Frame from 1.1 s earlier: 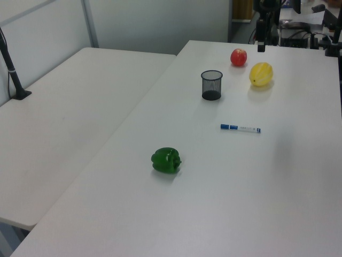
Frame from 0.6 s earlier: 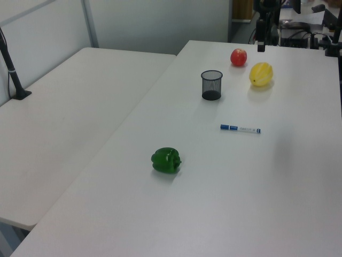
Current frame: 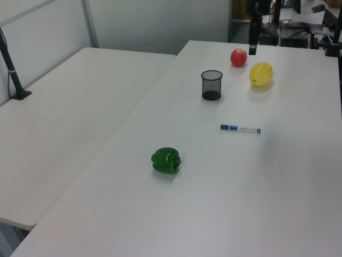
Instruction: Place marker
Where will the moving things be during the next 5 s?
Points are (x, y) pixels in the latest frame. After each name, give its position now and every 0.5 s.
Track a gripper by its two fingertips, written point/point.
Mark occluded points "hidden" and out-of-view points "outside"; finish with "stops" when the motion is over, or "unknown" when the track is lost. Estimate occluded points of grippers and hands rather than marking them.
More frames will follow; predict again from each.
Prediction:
blue and white marker: (240, 128) (240, 128) (240, 128) (240, 128) (240, 128) (241, 128) (241, 123) (248, 97) (246, 77) (231, 62) (215, 50)
gripper: (254, 43)/(251, 54) (248, 52)/(244, 64) (240, 84)/(235, 96) (234, 109)/(229, 122) (232, 119)/(229, 131) (231, 125)/(230, 129) (230, 125)/(230, 127) (237, 95)/(236, 98) (240, 78)/(239, 81) (222, 58)/(220, 60) (208, 41)/(206, 43)

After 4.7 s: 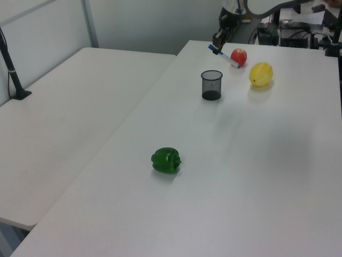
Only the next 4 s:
blue and white marker: (224, 56) (210, 47) (206, 59) (206, 67) (211, 81) stops
gripper: (217, 51)/(215, 53) (205, 40)/(203, 41) (201, 52)/(199, 54) (201, 61)/(199, 63) (203, 60)/(198, 64) (207, 56)/(196, 65) (202, 57)/(192, 66) (224, 53)/(216, 65) (256, 44)/(249, 57)

